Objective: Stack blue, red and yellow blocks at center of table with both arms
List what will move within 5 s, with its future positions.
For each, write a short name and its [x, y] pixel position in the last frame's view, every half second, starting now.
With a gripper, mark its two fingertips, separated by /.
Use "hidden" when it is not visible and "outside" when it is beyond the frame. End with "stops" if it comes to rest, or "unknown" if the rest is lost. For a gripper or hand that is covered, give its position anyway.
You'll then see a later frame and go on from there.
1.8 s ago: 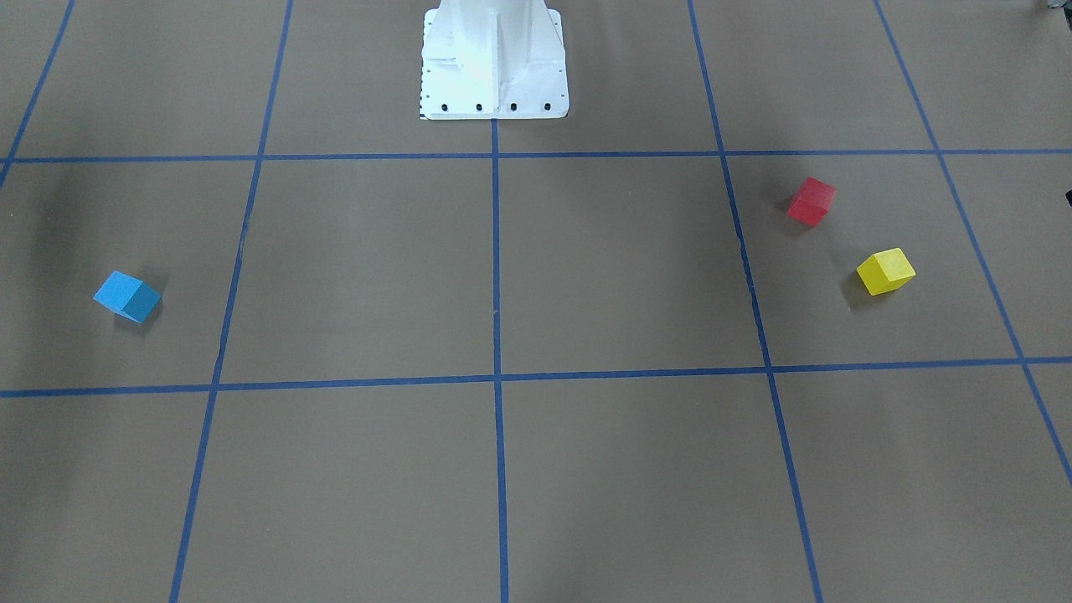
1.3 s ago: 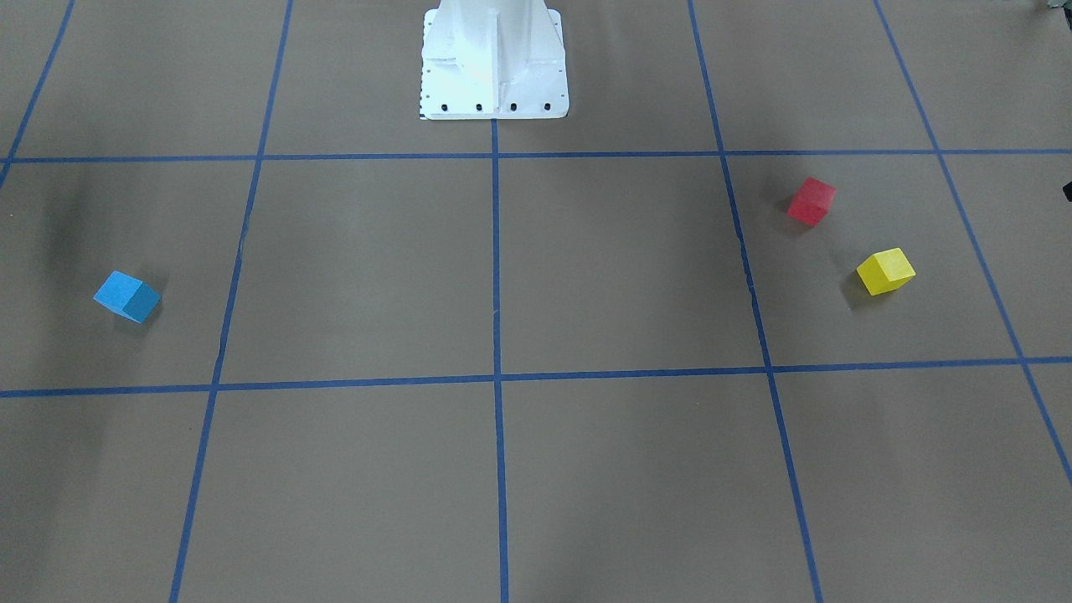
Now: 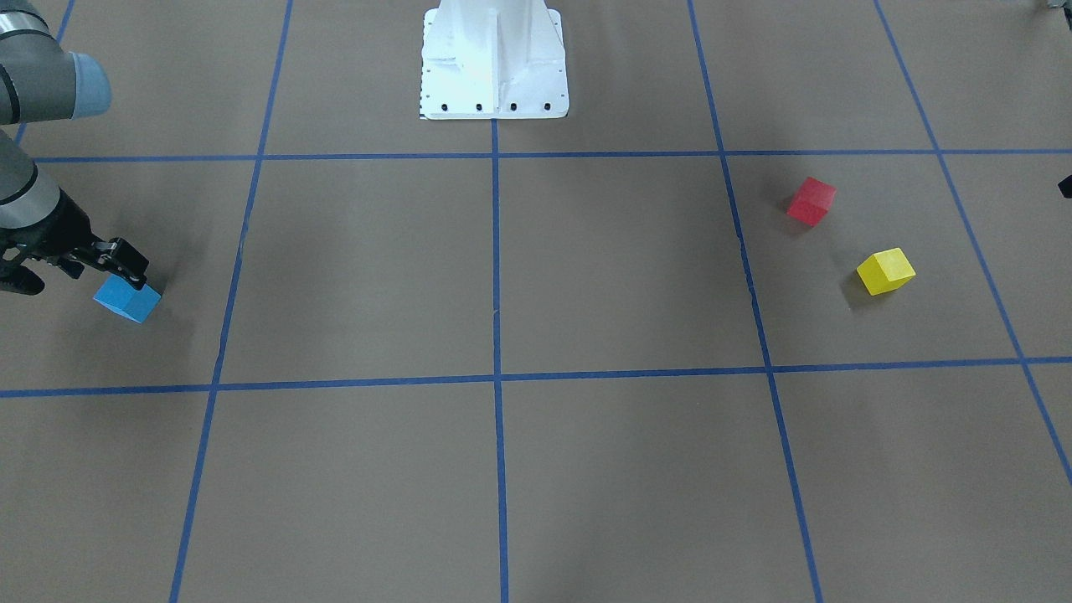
blue block: [127, 296] [127, 296] [149, 297] [217, 300] [284, 303] [418, 294] [475, 289] [486, 289] [496, 288] stops
robot's left gripper: outside/[1066, 192] outside/[1066, 191] outside/[1066, 190] outside/[1066, 189] outside/[1064, 189] outside/[1056, 192] outside/[1050, 194] outside/[1049, 193] outside/[1049, 193] outside/[1047, 195] [1050, 218]/[989, 218]
robot's right gripper: [143, 287]/[86, 277] [149, 297]/[96, 282] [157, 304]/[112, 292] [177, 300]/[149, 293] [283, 304]/[252, 297] [450, 291]/[417, 287] [513, 288]/[480, 285] [513, 291]/[481, 289] [514, 288]/[481, 287] [516, 287]/[483, 287] [533, 275]/[475, 278]

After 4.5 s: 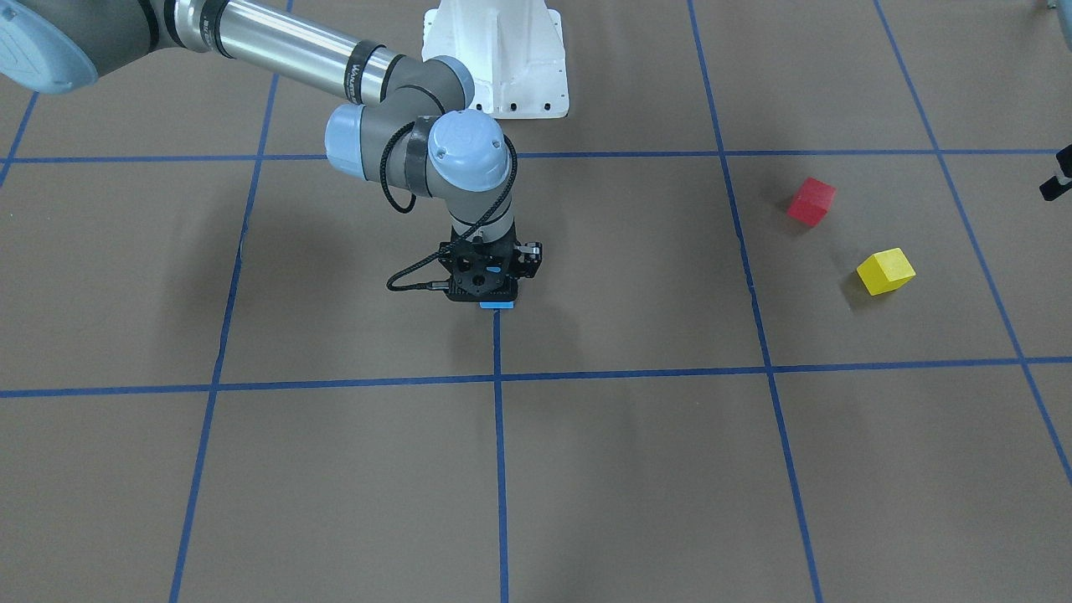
red block: [811, 201] [811, 201] [811, 201] [811, 201] [811, 201] [811, 201] [811, 201] [809, 200] [805, 199] [800, 197] [746, 210]
robot's left gripper: outside/[1048, 195] [1053, 217]/[992, 217] [978, 220]/[925, 229] [881, 204]/[832, 210] [832, 192]/[780, 184] [842, 195]/[791, 177] [832, 207]/[782, 187] [835, 208]/[786, 188] [836, 209]/[789, 189] [823, 205]/[794, 192] [773, 216]/[741, 205]
robot's right gripper: [516, 287]/[483, 287] [532, 276]/[476, 279] [481, 264]/[422, 268] [398, 264]/[338, 268] [389, 266]/[329, 271] [392, 267]/[333, 271] [392, 266]/[333, 269] [394, 264]/[335, 267] [395, 263]/[336, 266] [392, 261]/[334, 266] [320, 271]/[259, 275]

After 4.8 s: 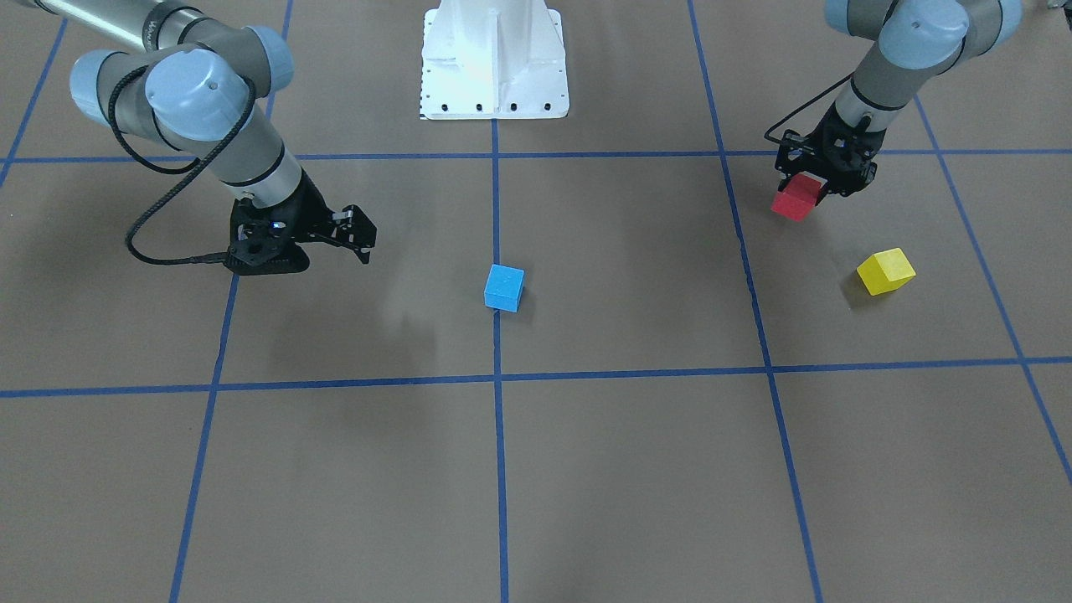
red block: [797, 196] [688, 226] [625, 242] [569, 256] [512, 270] [502, 274] stops
robot's left gripper: [811, 204]/[781, 191] [707, 227]/[672, 219] [597, 262]/[559, 257] [536, 272]/[499, 266] [519, 277]/[483, 270] [523, 280]/[488, 273] [522, 281]/[487, 273] [522, 280]/[487, 273] [522, 280]/[487, 273] [523, 280]/[487, 272] [530, 275]/[471, 261]
robot's right gripper: [366, 261]/[307, 265] [264, 285]/[200, 289] [217, 292]/[151, 294] [204, 291]/[138, 294] stops

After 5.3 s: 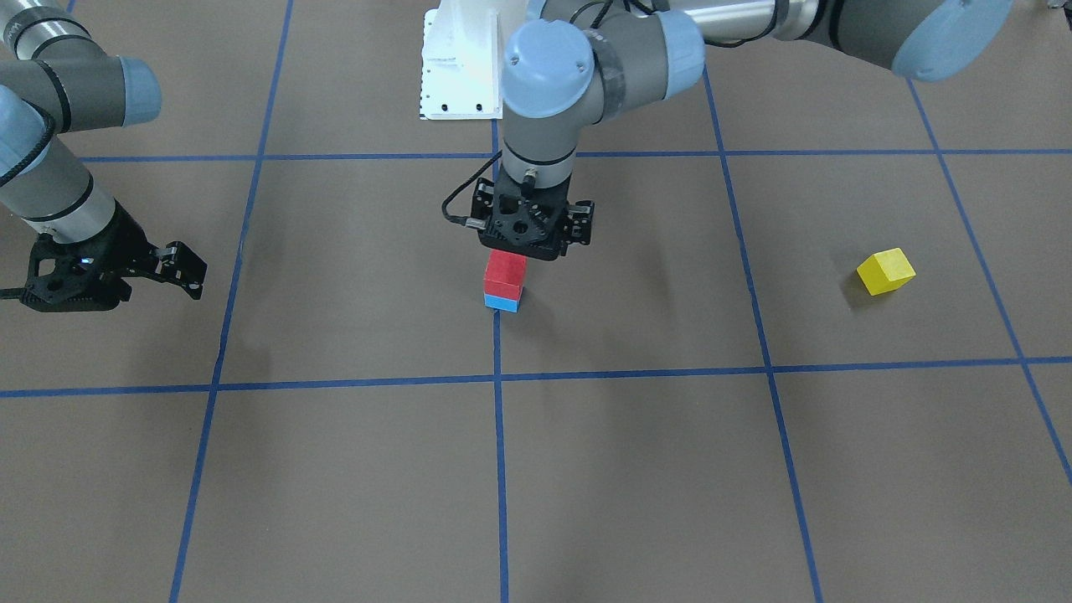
yellow block: [886, 271] [886, 271] [886, 271] [886, 271] [886, 271] [884, 272] [873, 277] [762, 267] [632, 253] [563, 249] [535, 252]
robot's left gripper: [562, 254]/[500, 239] [762, 268]/[699, 249] [914, 254]/[853, 249] [935, 252]/[885, 262] [926, 261]/[879, 273] [905, 265]/[859, 275] [887, 272]/[858, 278] [819, 289]/[788, 291] [647, 258]/[610, 258] [550, 247]/[513, 243] [532, 253]/[496, 247]
robot's right gripper: [198, 295]/[133, 297] [200, 297]/[134, 299] [203, 297]/[137, 300] [205, 297]/[139, 300] [206, 296]/[140, 300] [206, 296]/[140, 300] [206, 295]/[141, 299] [204, 296]/[138, 300] [176, 303]/[108, 307] [164, 304]/[96, 306] [163, 304]/[95, 306]

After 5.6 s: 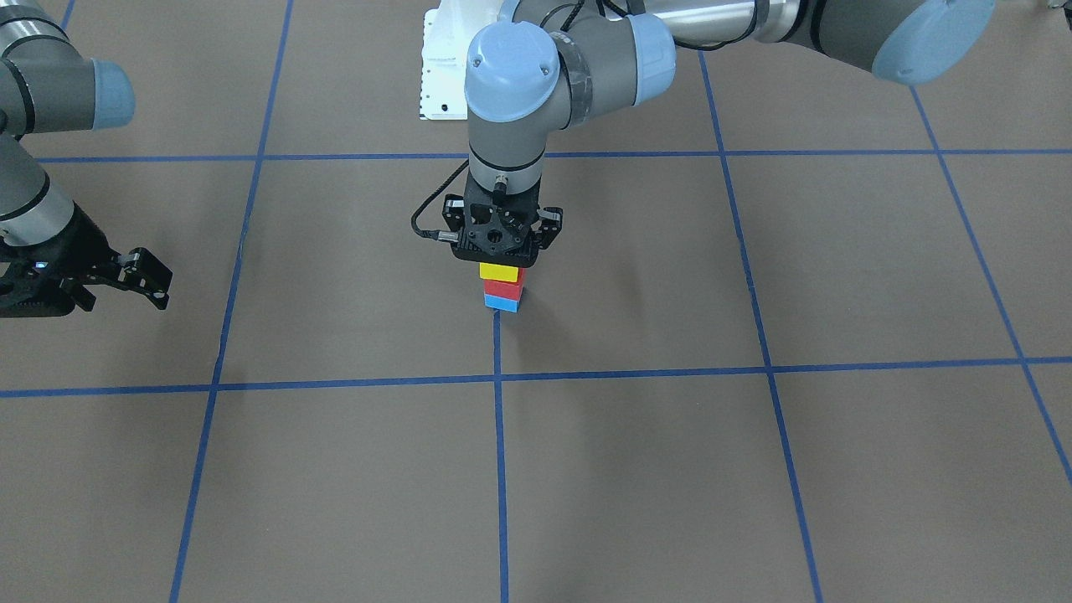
robot's left gripper: [520, 258]/[483, 253] [523, 261]/[486, 256] [524, 260]/[487, 255] [523, 260]/[487, 256] [523, 261]/[486, 257] [523, 262]/[487, 257] [523, 262]/[487, 257] [520, 259]/[482, 253] [532, 255]/[469, 246] [567, 257]/[501, 246] [754, 260]/[688, 242]
robot's right gripper: [164, 305]/[95, 307] [164, 306]/[96, 307] [165, 307]/[97, 308] [165, 307]/[97, 309] [164, 308]/[97, 309] [164, 308]/[96, 309] [164, 308]/[96, 309] [164, 310]/[97, 311] [164, 310]/[97, 312] [163, 311]/[95, 312] [137, 311]/[68, 312]

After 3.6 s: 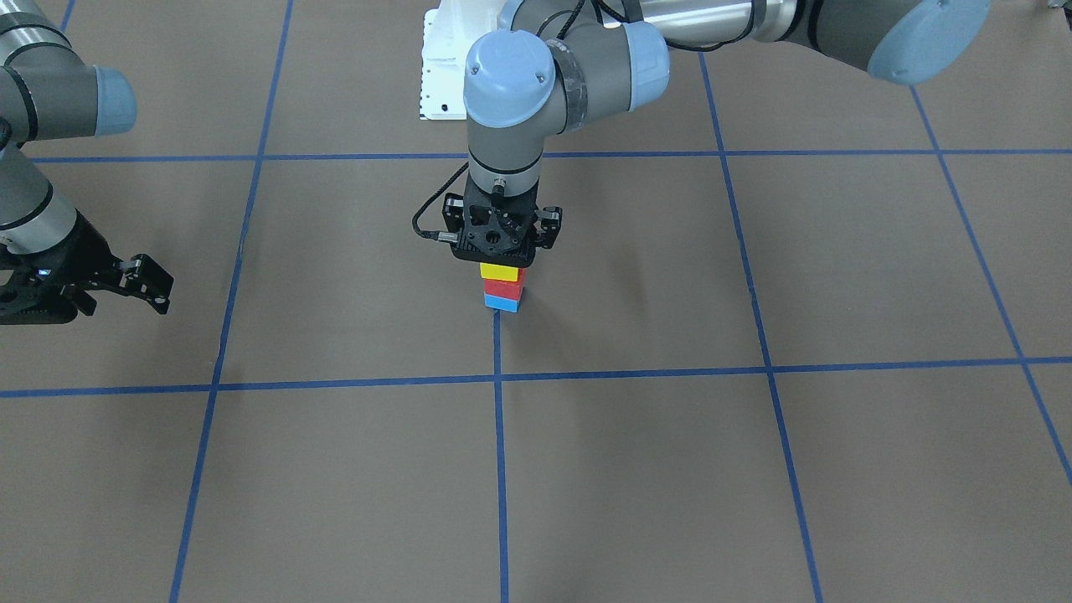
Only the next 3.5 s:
robot's left gripper: [523, 258]/[479, 252] [532, 255]/[469, 245] [610, 258]/[545, 245] [820, 259]/[753, 240] [1028, 239]/[960, 225] outside outside outside
robot's right gripper: [164, 310]/[97, 311] [164, 311]/[96, 312] [160, 311]/[92, 312] [112, 306]/[44, 309] [22, 283]/outside outside outside outside

